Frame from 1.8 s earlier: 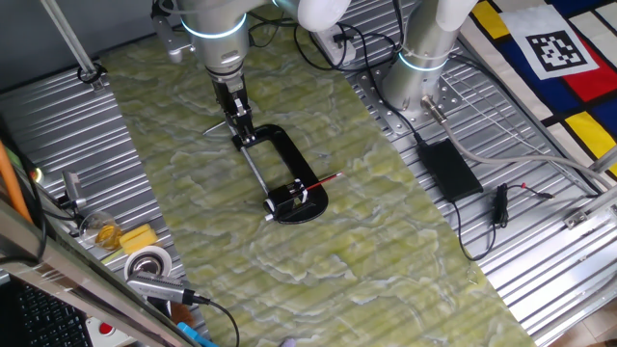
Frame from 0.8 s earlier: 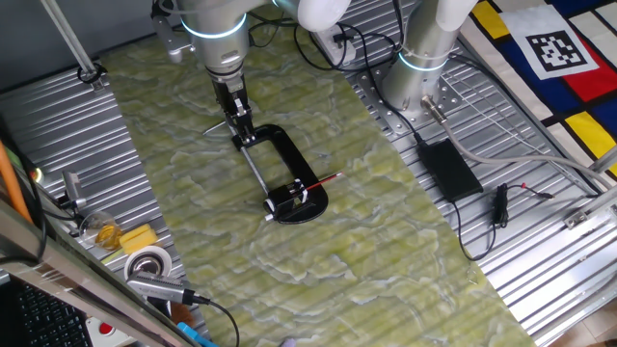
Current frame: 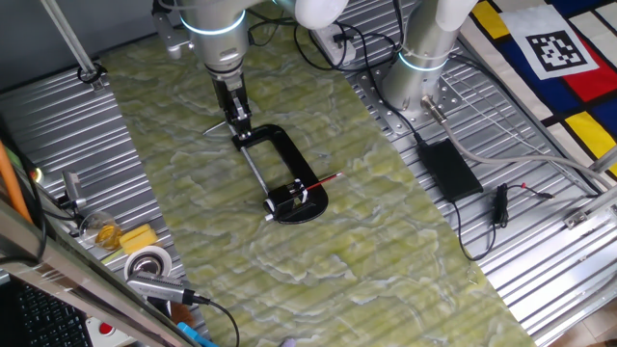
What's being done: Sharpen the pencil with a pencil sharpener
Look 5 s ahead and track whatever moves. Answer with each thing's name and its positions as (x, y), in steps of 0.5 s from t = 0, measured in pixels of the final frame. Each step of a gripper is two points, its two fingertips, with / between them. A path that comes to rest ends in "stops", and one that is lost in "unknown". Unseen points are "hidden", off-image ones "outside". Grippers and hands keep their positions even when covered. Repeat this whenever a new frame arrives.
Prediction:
gripper: (245, 140)/(232, 115) (241, 133)/(236, 125) (238, 129)/(238, 129) (238, 129)/(238, 129) (239, 129)/(239, 129) (238, 129)/(238, 129) (238, 129)/(238, 129) (238, 129)/(238, 129) (239, 129)/(239, 129) (227, 154)/(227, 154) (227, 194)/(227, 194)

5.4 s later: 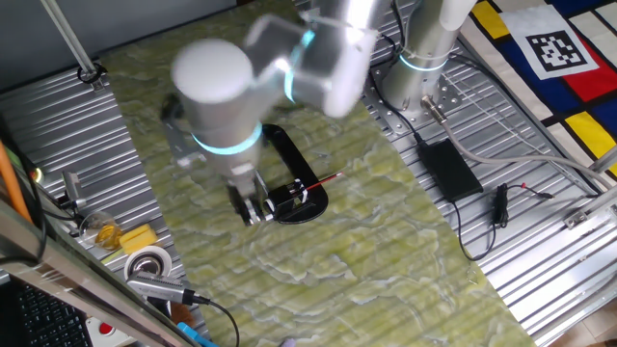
gripper: (248, 217)/(248, 217) (256, 218)/(256, 218) (260, 217)/(258, 215) (265, 218)/(261, 212) (267, 221)/(262, 215) (269, 224)/(264, 218) (268, 222)/(266, 220) stops

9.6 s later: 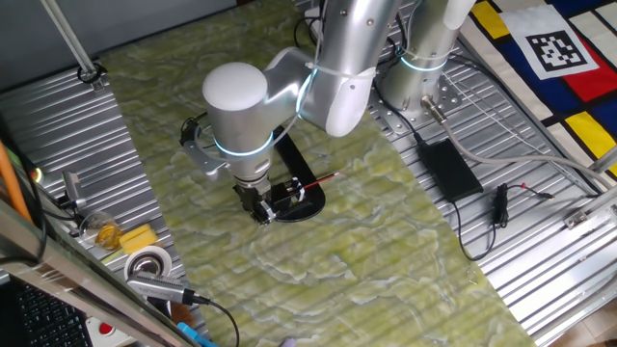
gripper: (261, 224)/(259, 222) (260, 223)/(258, 221) (259, 223)/(257, 220) (258, 221)/(256, 219) (257, 221)/(255, 219) (255, 219)/(254, 217) (254, 218)/(252, 216) stops

